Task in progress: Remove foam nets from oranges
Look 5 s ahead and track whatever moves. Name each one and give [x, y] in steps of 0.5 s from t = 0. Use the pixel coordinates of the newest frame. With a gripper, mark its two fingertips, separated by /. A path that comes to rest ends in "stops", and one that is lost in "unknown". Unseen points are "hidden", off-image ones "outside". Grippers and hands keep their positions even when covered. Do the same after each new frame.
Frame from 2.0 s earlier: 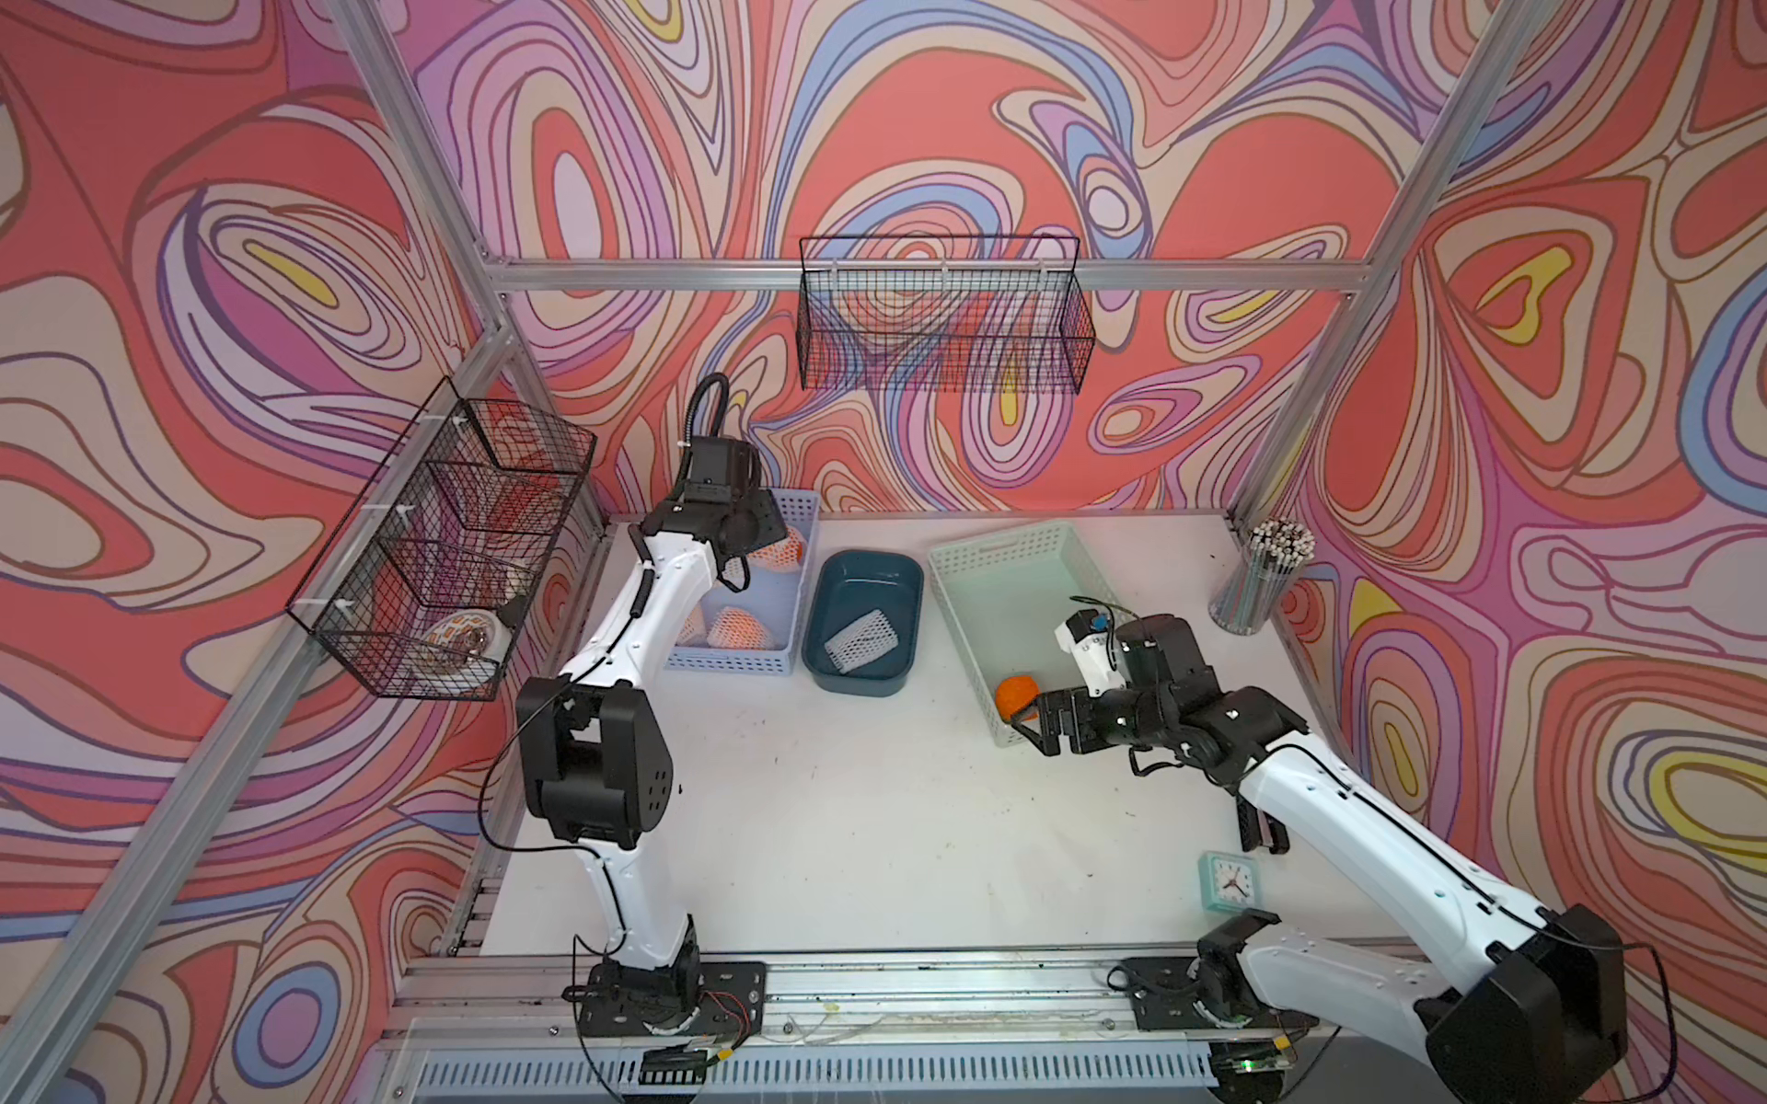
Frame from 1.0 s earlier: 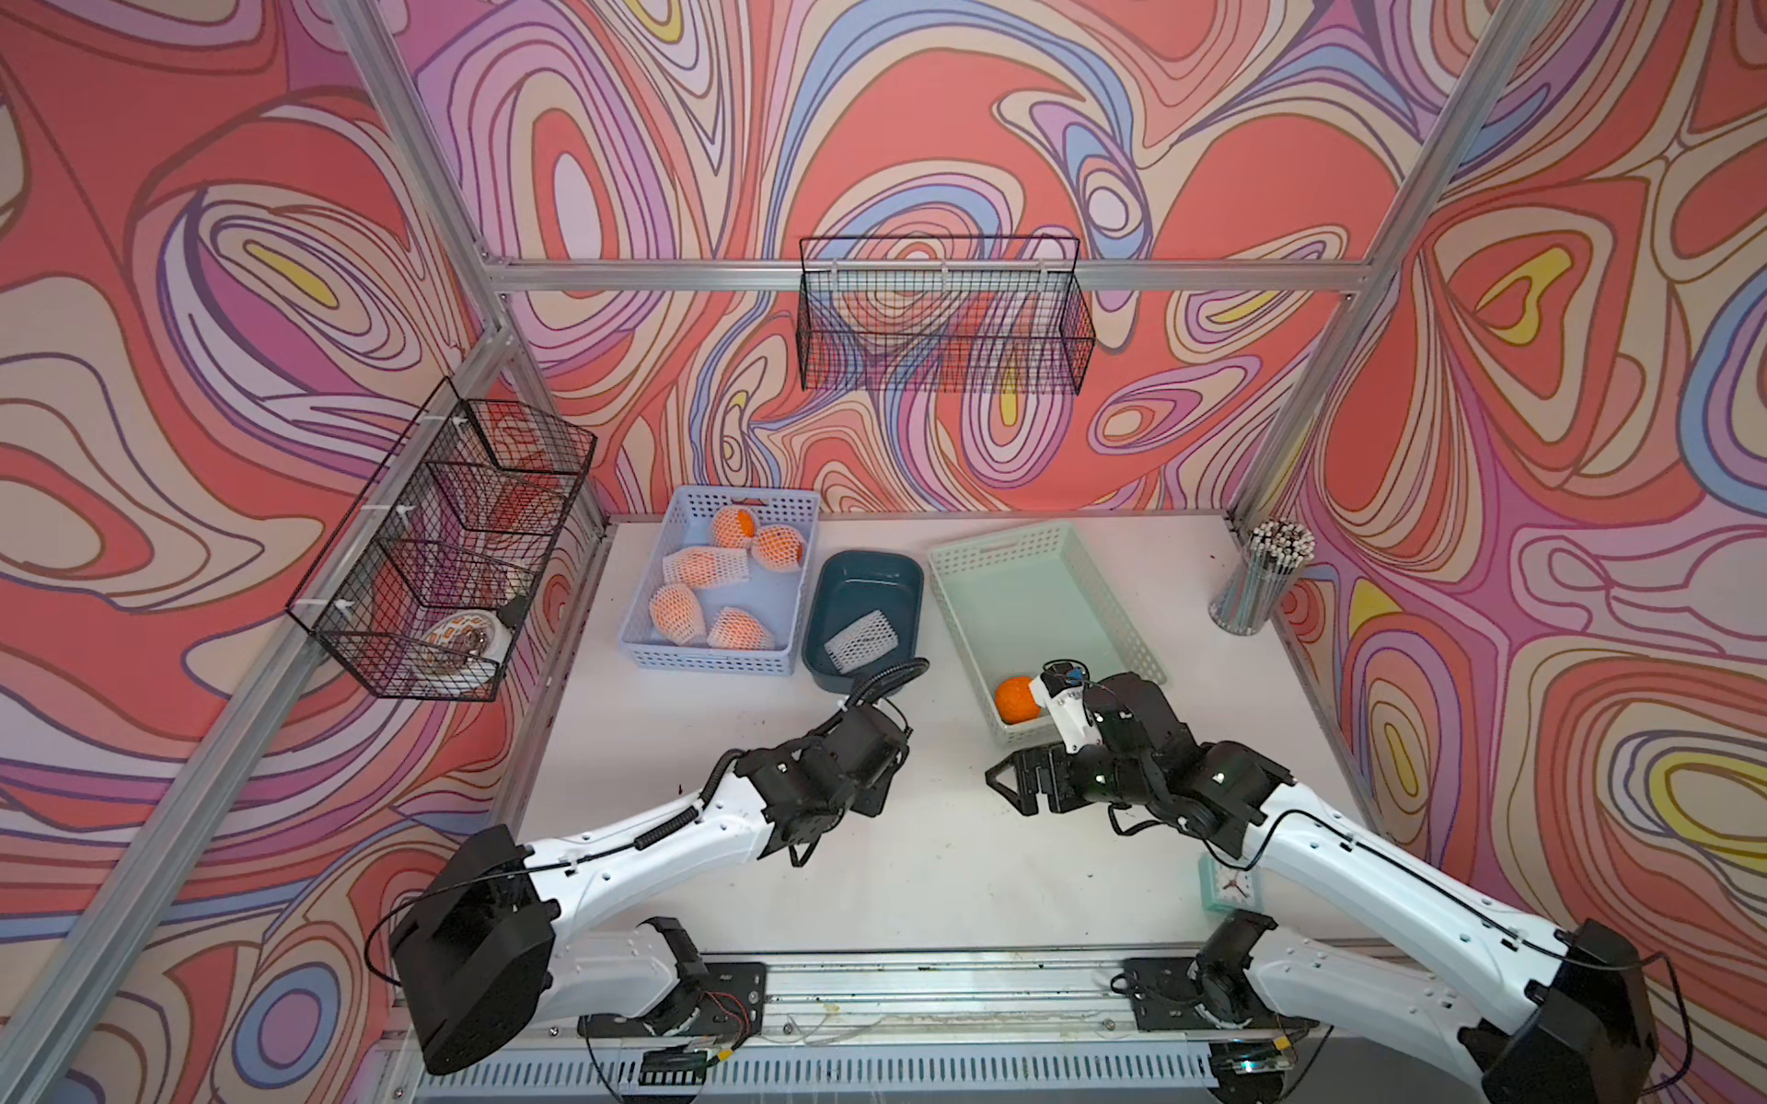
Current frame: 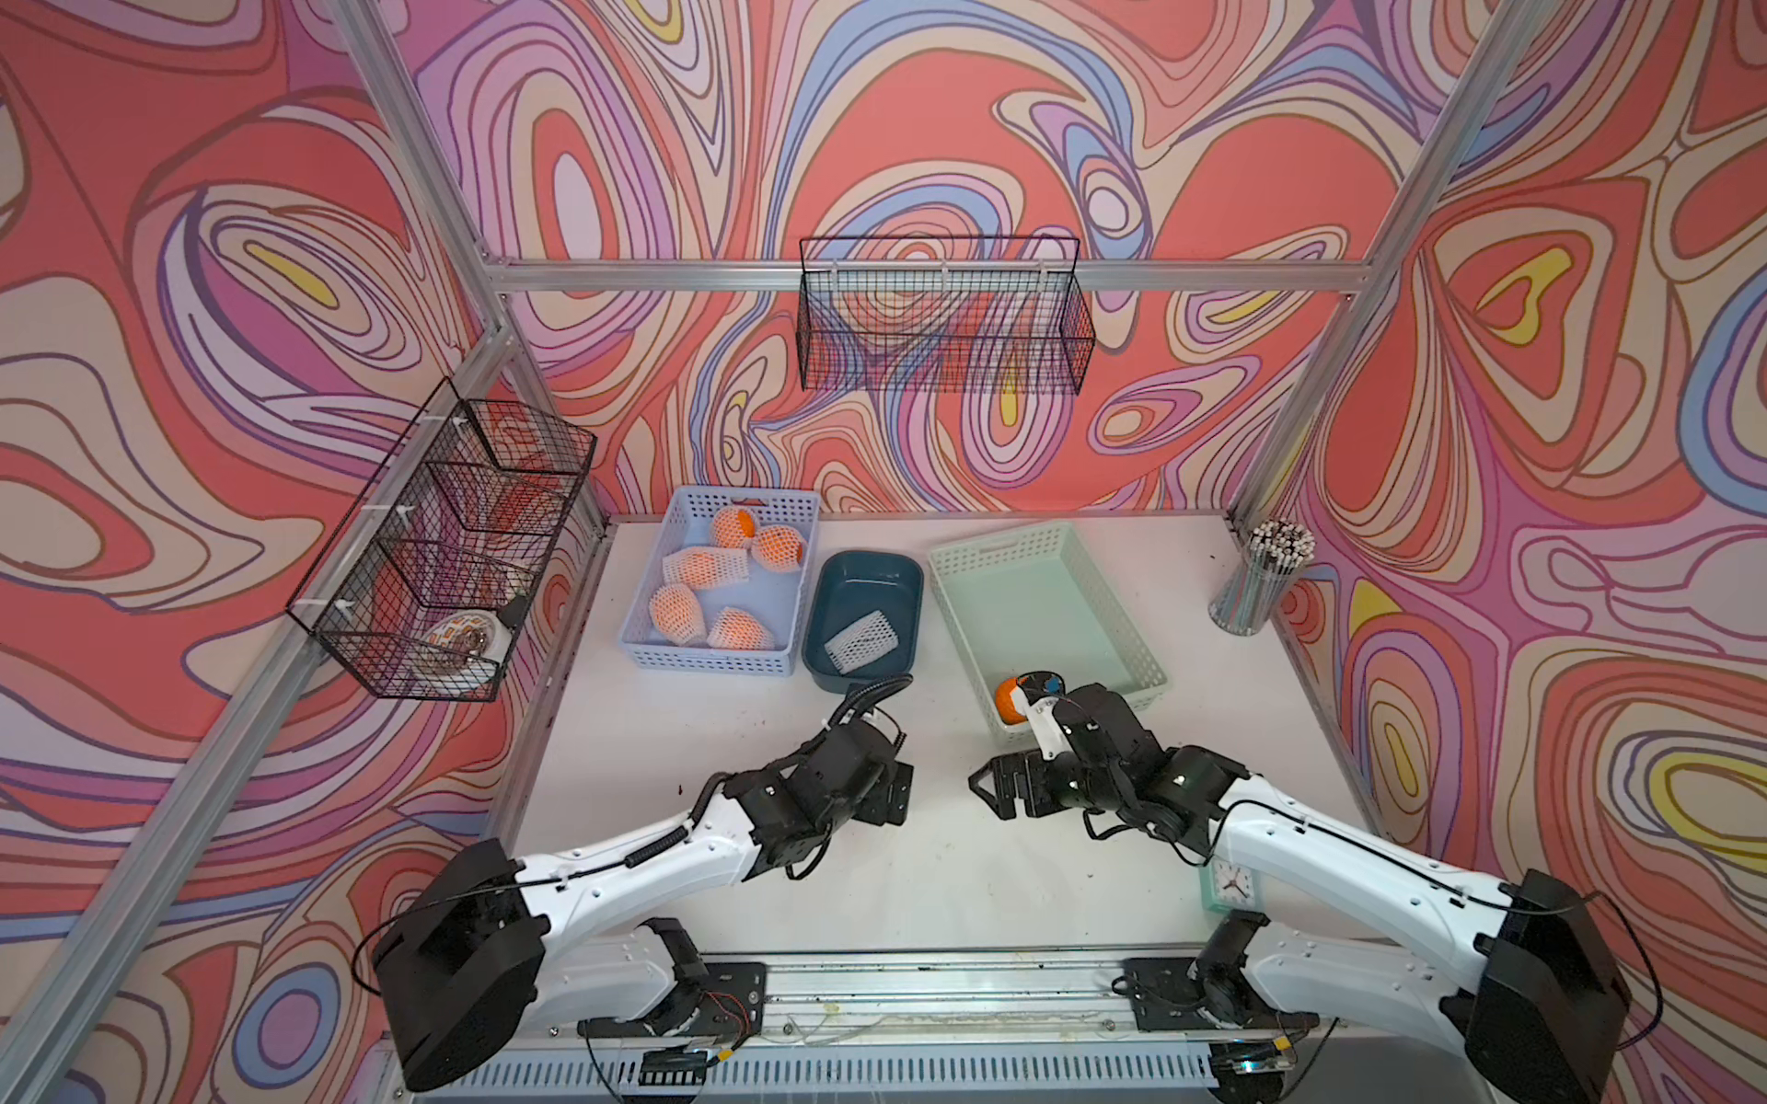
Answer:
orange: hidden [873, 795] [875, 795] [875, 792] [873, 789] [867, 789] [883, 795] [902, 799] [911, 804] stops
white foam net: hidden [873, 795] [875, 795] [875, 792] [873, 789] [865, 785] [881, 784] [898, 789] [906, 789] [918, 788] [923, 783]
robot's left gripper: [843, 757]/[907, 773] [812, 784]/[876, 791] [788, 795]/[845, 796] [794, 802]/[845, 805] [811, 787]/[857, 794] [822, 779]/[867, 789] [835, 774]/[879, 793] [853, 781]/[892, 813] [874, 772]/[905, 801] [918, 781]/[925, 790] [924, 778]/[926, 780]
robot's right gripper: [971, 783]/[1028, 770] [920, 837]/[967, 805] [873, 839]/[917, 793] [867, 816]/[905, 775] [871, 801]/[890, 780] [872, 786]/[876, 782] [894, 782]/[897, 779] [911, 787]/[914, 783] [916, 789]/[918, 786] [923, 787]/[928, 782] [929, 787]/[944, 771]

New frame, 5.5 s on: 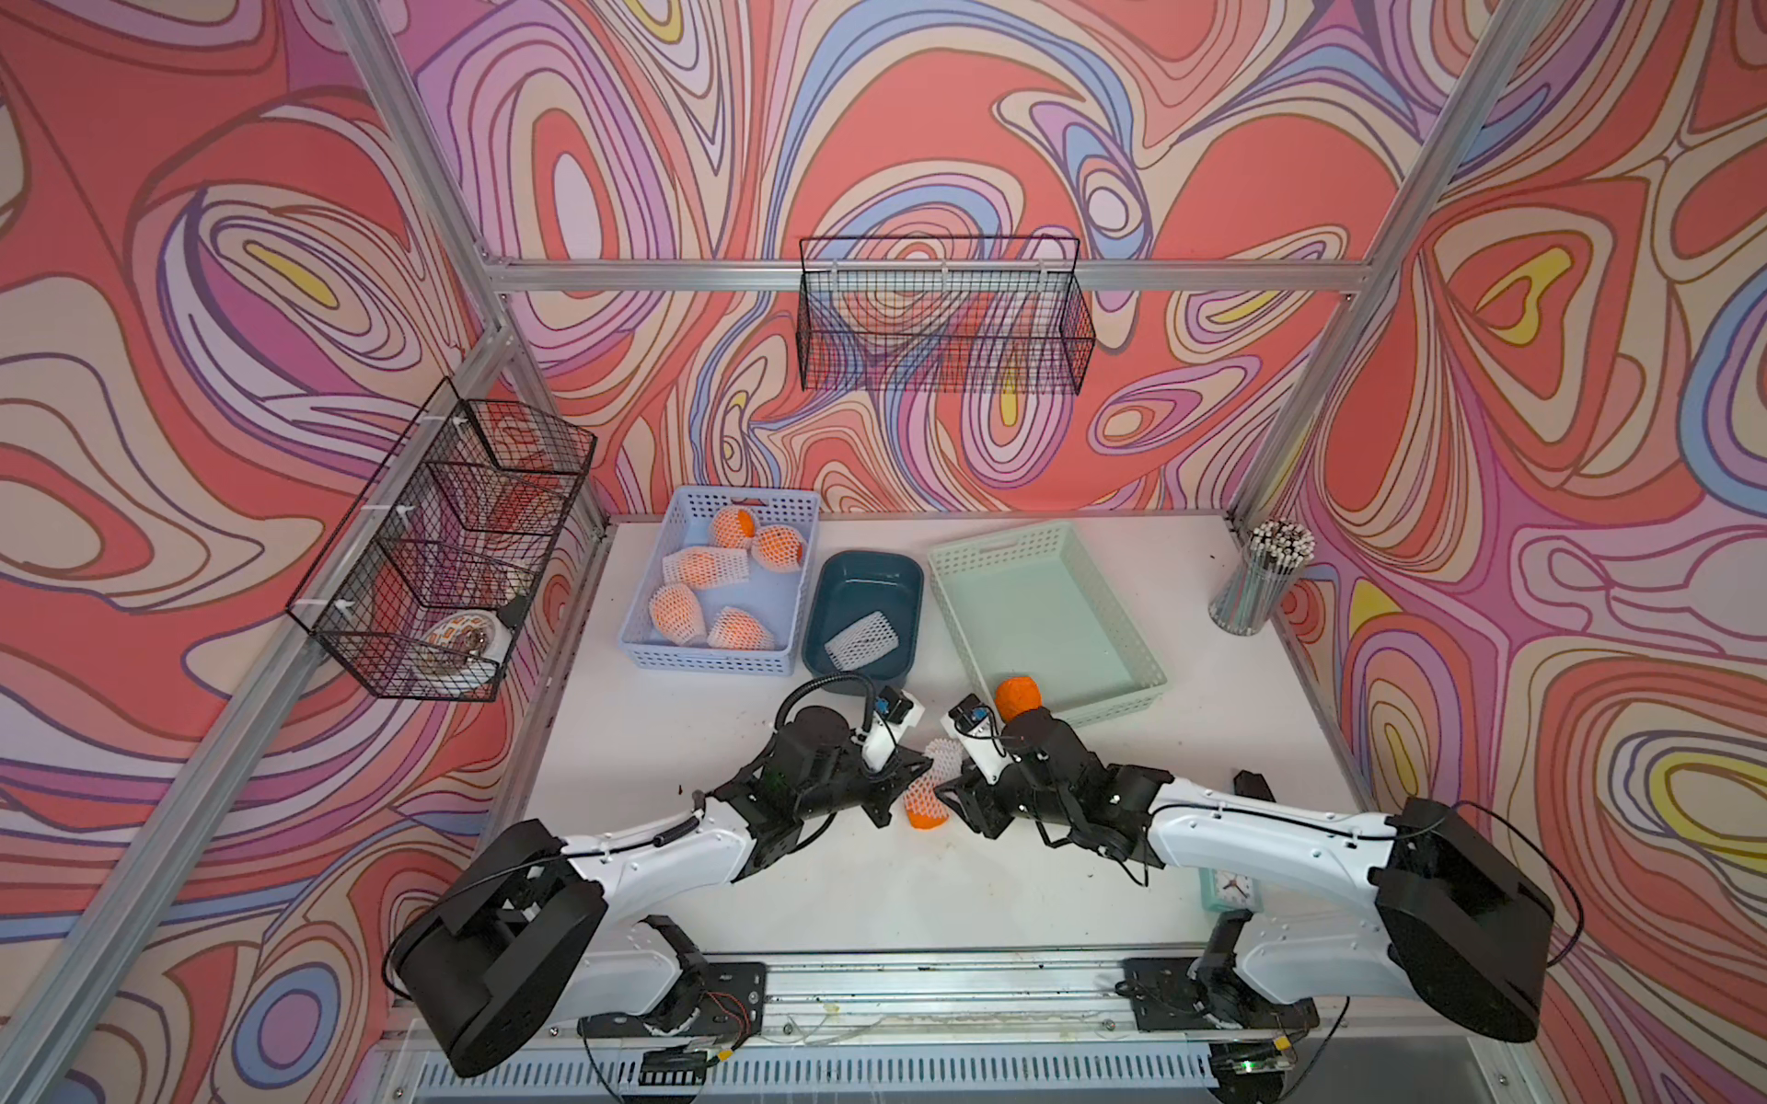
white foam net: [928, 778] [927, 772] [926, 766] [925, 761] [925, 749] [961, 698] [1030, 619] [968, 621] [936, 638] [921, 647] [912, 630]
robot's left gripper: [929, 761]/[931, 763] [926, 758]/[928, 760] [928, 755]/[929, 756] [921, 743]/[930, 750] [893, 716]/[935, 743] [833, 698]/[892, 729] [842, 729]/[906, 765] [849, 719]/[915, 750] [865, 676]/[908, 679] [893, 663]/[916, 663] [895, 621]/[899, 621]
robot's right gripper: [936, 792]/[959, 770] [937, 782]/[953, 769] [934, 761]/[936, 760] [936, 762]/[937, 761] [937, 761]/[938, 759] [963, 692]/[965, 691] [1049, 636]/[1051, 636] [982, 627]/[983, 627] [937, 652]/[938, 652] [931, 669]/[932, 670] [937, 693]/[962, 696]

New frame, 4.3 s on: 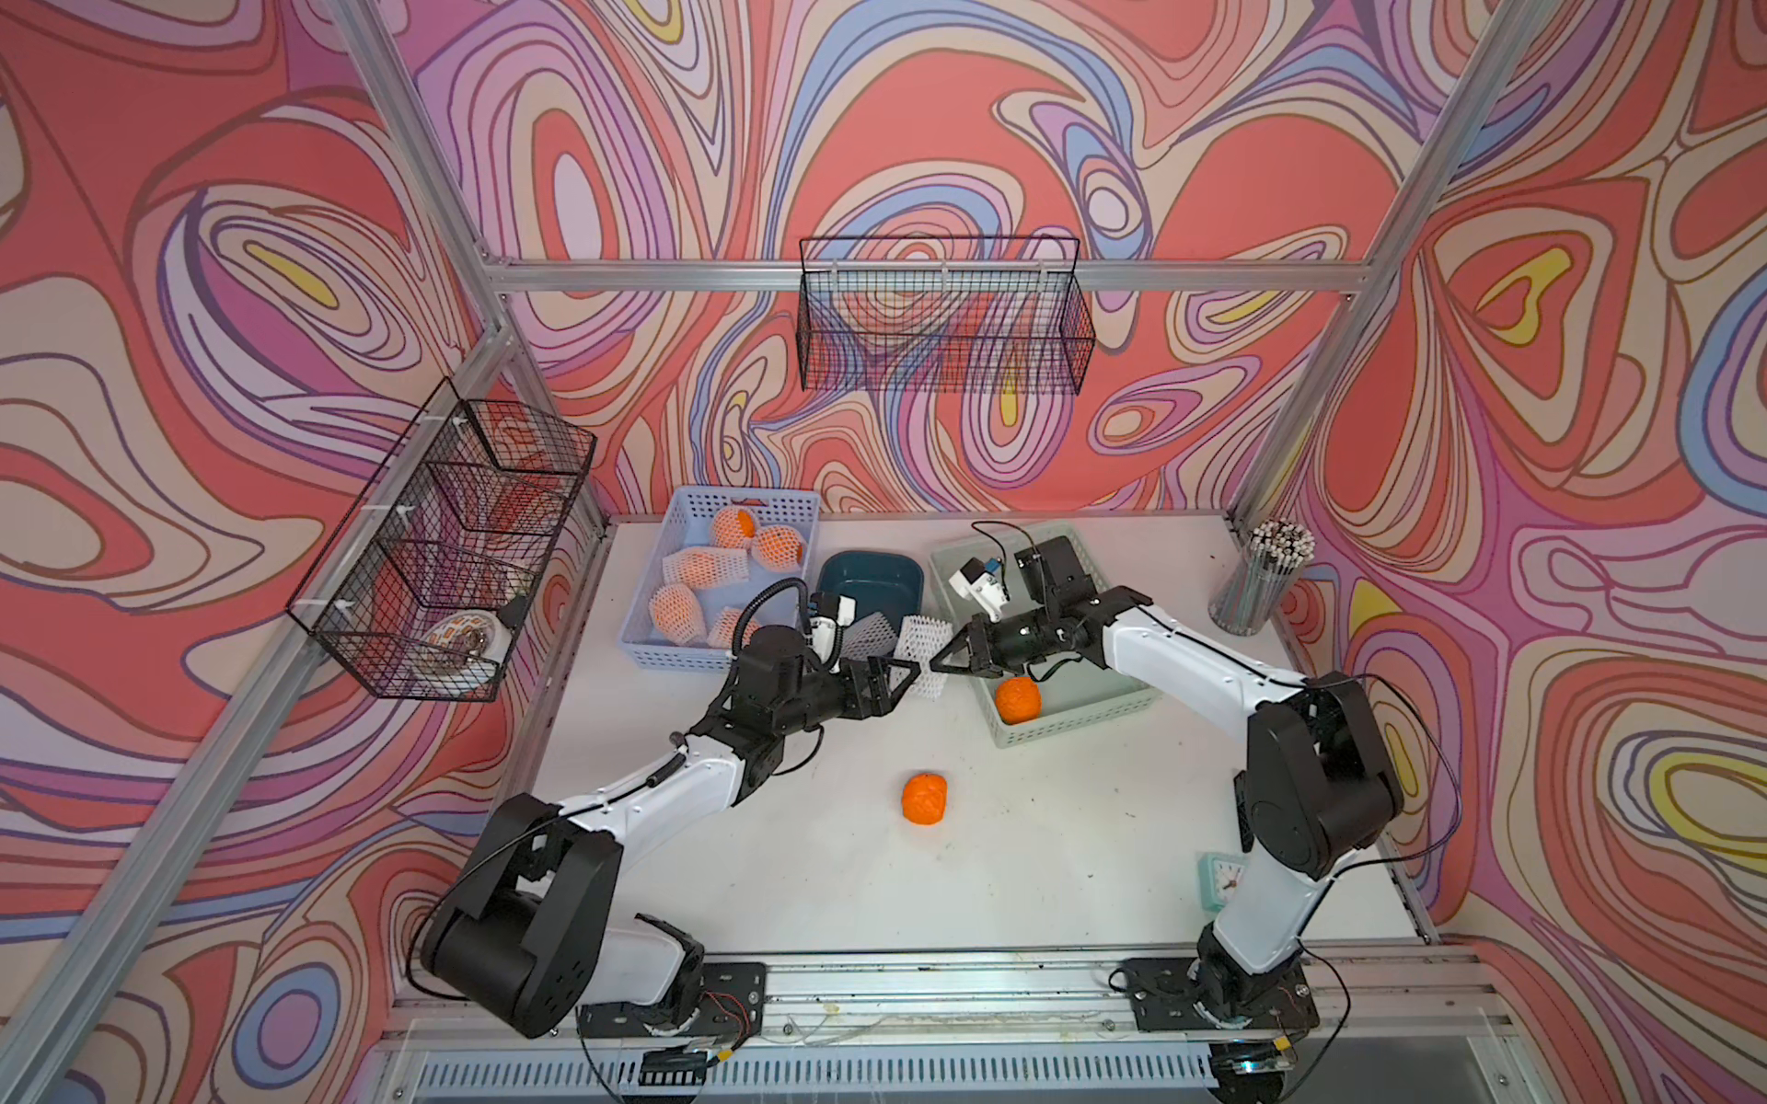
orange: [925, 798] [925, 798] [925, 798] [925, 798] [925, 798] [925, 798] [925, 798] [927, 738] [1029, 666] [1055, 662] [1056, 675]
white foam net: [922, 651] [920, 640] [888, 606] [861, 594] [843, 600] stops
robot's left gripper: [882, 668]/[919, 669] [904, 636]/[909, 637] [870, 588]/[875, 588] [848, 583]/[854, 583] [812, 557]/[866, 557] [789, 553]/[860, 562] [723, 676]/[794, 687] [686, 747]/[757, 762] [707, 757]/[775, 773] [713, 755]/[781, 769] [718, 750]/[787, 761]
robot's right gripper: [932, 666]/[934, 666] [936, 674]/[945, 676] [917, 761]/[964, 754] [902, 799]/[958, 783] [901, 808]/[960, 791] [903, 801]/[960, 786] [909, 799]/[941, 790] [903, 746]/[937, 736] [1021, 643]/[1057, 644] [1041, 674]/[1075, 676] [1033, 680]/[1079, 683]

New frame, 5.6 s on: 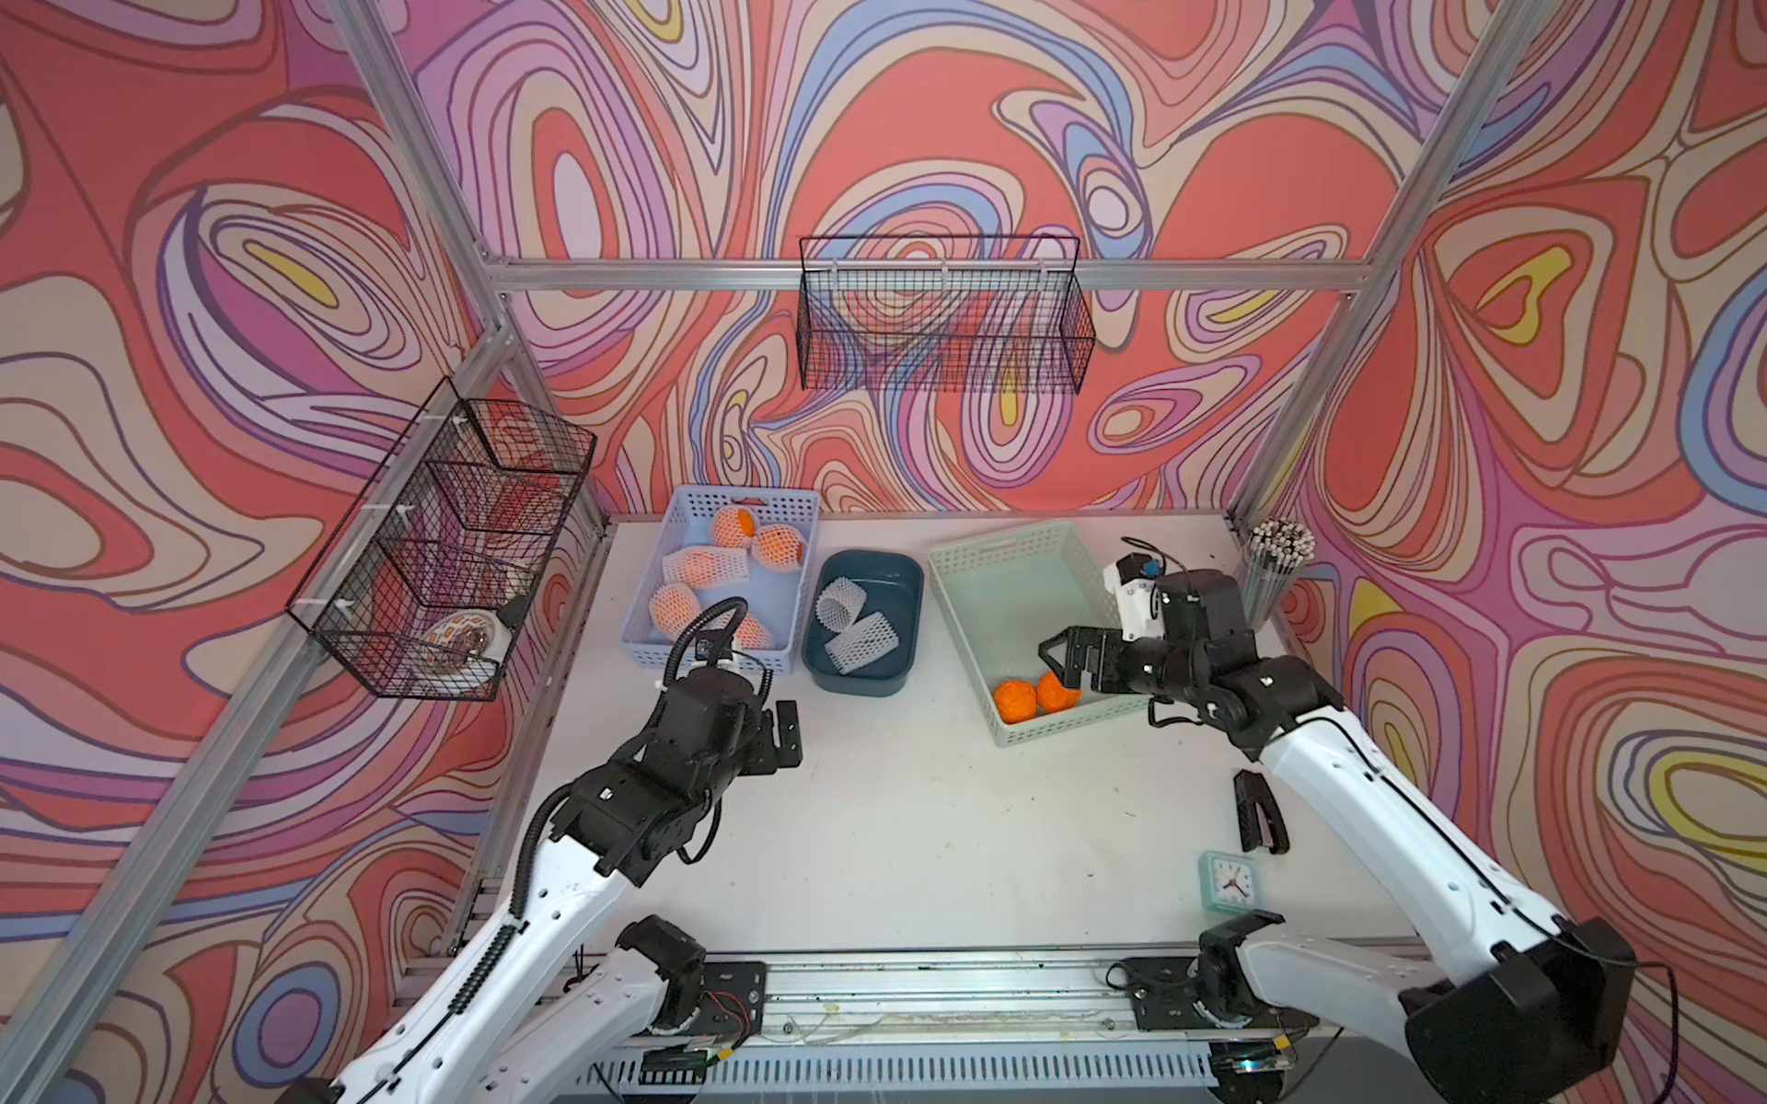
orange in white foam net: [737, 629] hidden [737, 629] [739, 629] [742, 631] [744, 630] [752, 616] [773, 577] [867, 740] [886, 789] [886, 791]
robot's left gripper: [715, 714]/[794, 709] [700, 655]/[767, 630] [710, 626]/[768, 596] [711, 637]/[766, 609] [713, 634]/[766, 607] [722, 634]/[761, 617] [736, 622]/[768, 609] [747, 567]/[781, 558] [848, 720]/[881, 726] [868, 771]/[904, 779] [860, 735]/[924, 748]
robot's right gripper: [1040, 651]/[1099, 654] [990, 749]/[1045, 734] [1002, 776]/[1058, 762] [1008, 792]/[1064, 777] [1007, 794]/[1064, 780] [1008, 793]/[1065, 779] [1008, 785]/[1066, 771] [1005, 768]/[1065, 754] [1005, 758]/[1065, 749] [1011, 765]/[1070, 759] [1008, 770]/[1067, 764]

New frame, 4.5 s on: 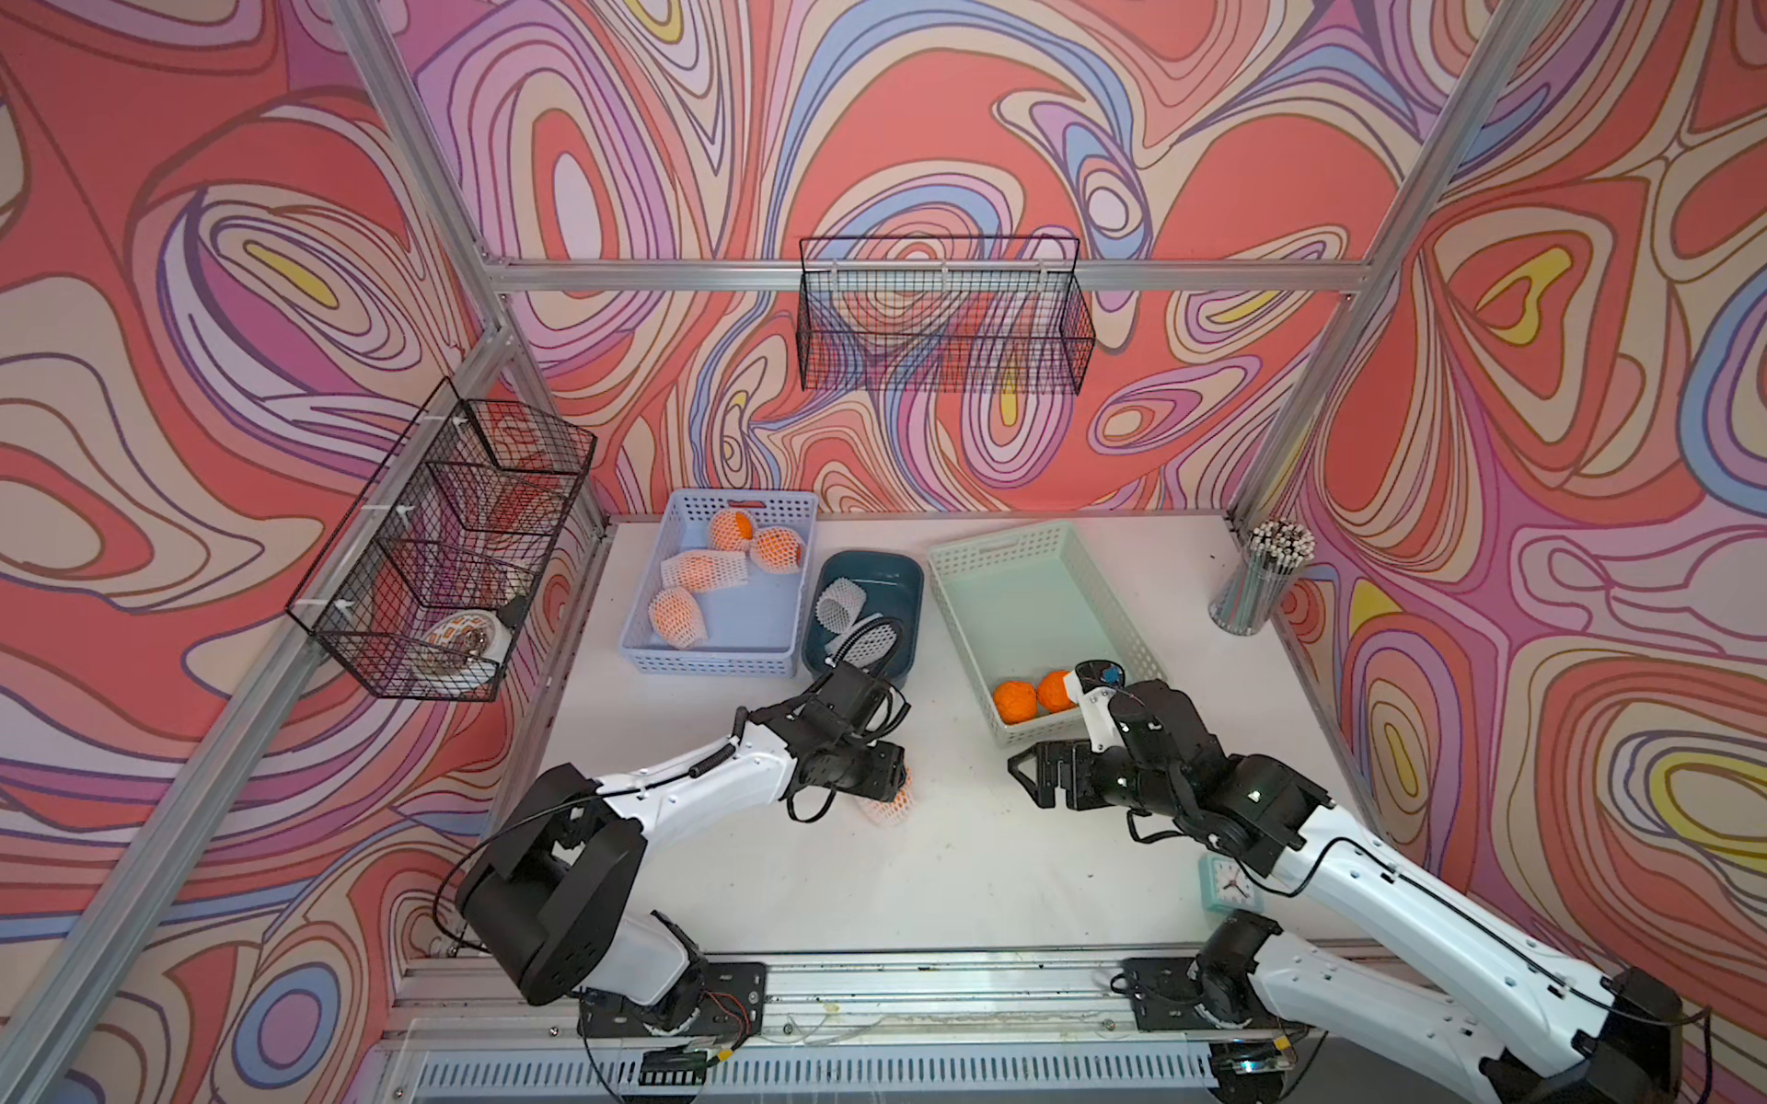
robot's left gripper: [868, 771]/[904, 779] [860, 735]/[924, 748] [801, 758]/[860, 754] [827, 789]/[866, 778] [852, 782]/[874, 775] [866, 773]/[877, 769] [868, 764]/[876, 762] [856, 756]/[879, 752] [841, 776]/[872, 771] [863, 789]/[885, 790] [882, 781]/[889, 782]
robot's right gripper: [1011, 765]/[1070, 759] [1008, 770]/[1067, 764] [950, 800]/[1001, 786] [887, 785]/[932, 764] [877, 787]/[913, 769] [876, 783]/[903, 768] [879, 771]/[886, 766] stops

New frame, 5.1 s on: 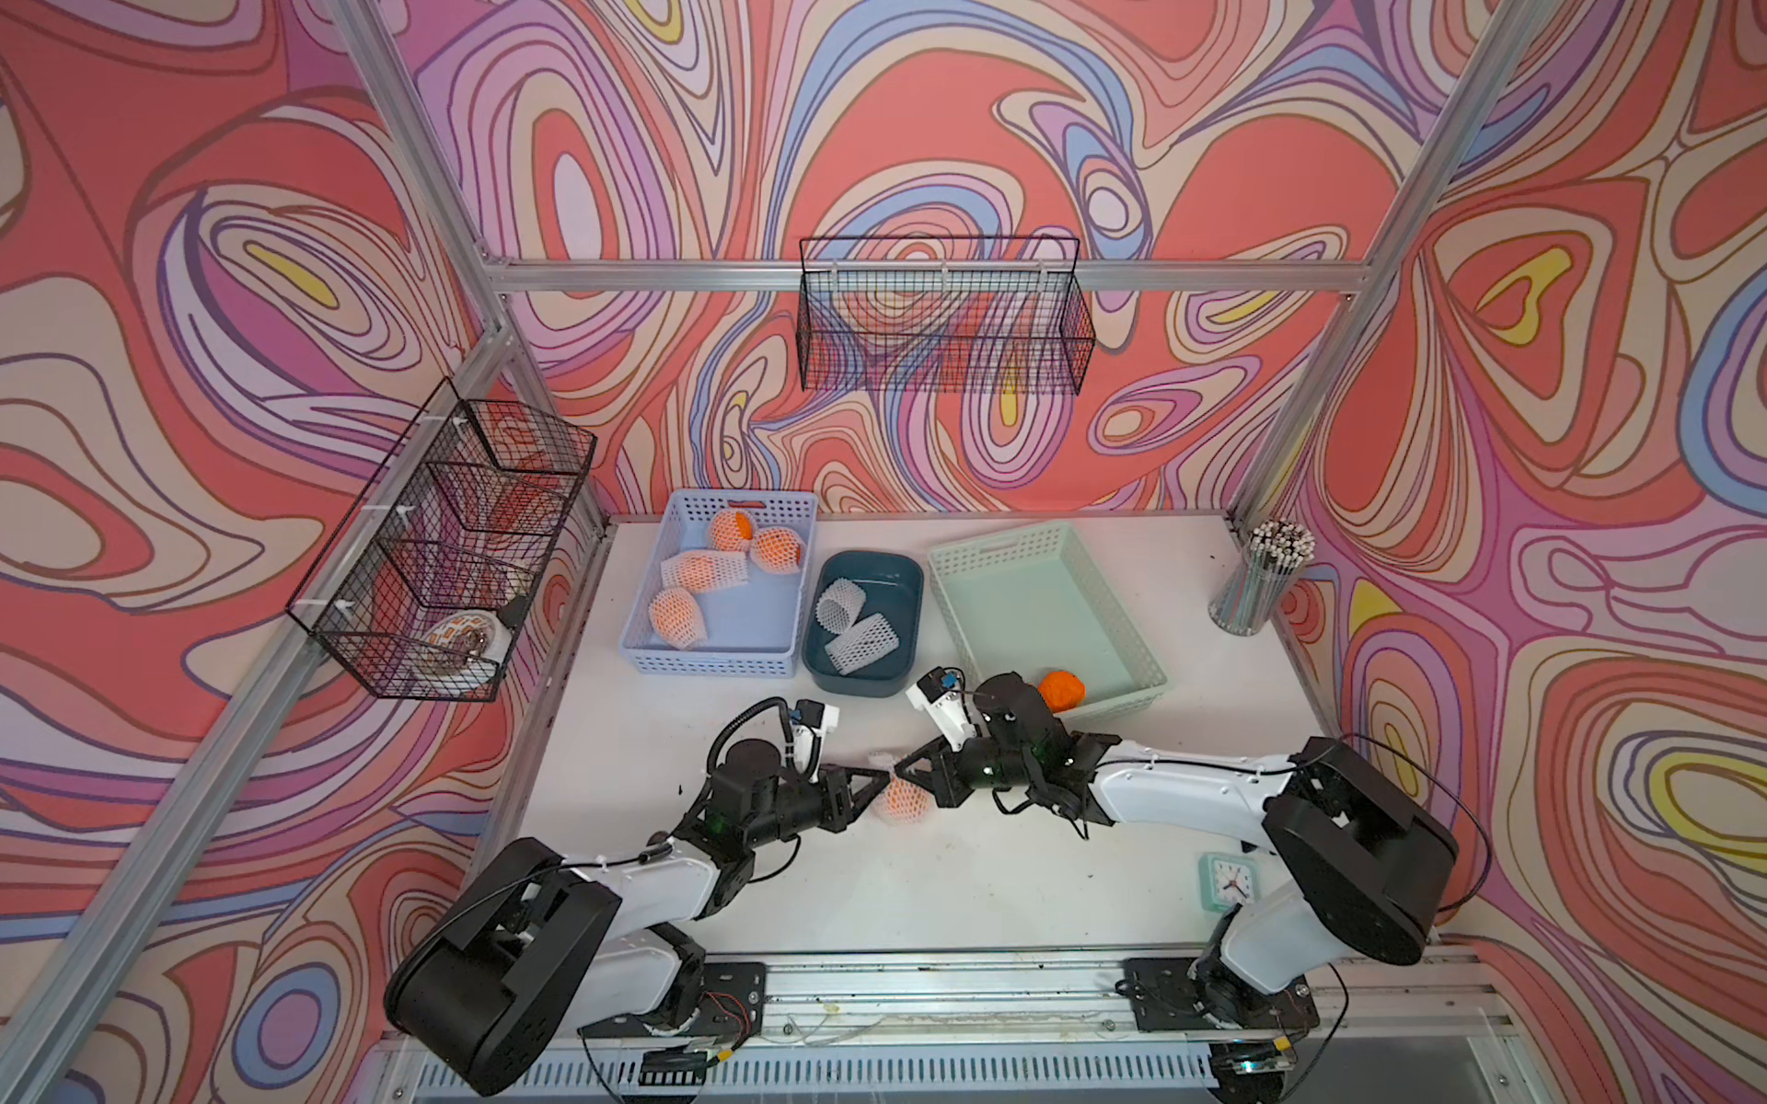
robot's right gripper: [897, 770]/[899, 768] [908, 771]/[920, 763] [909, 794]/[947, 770] [911, 808]/[949, 775] [904, 830]/[944, 791] [900, 805]/[926, 779] [905, 782]/[907, 781] [917, 788]/[918, 787] stops

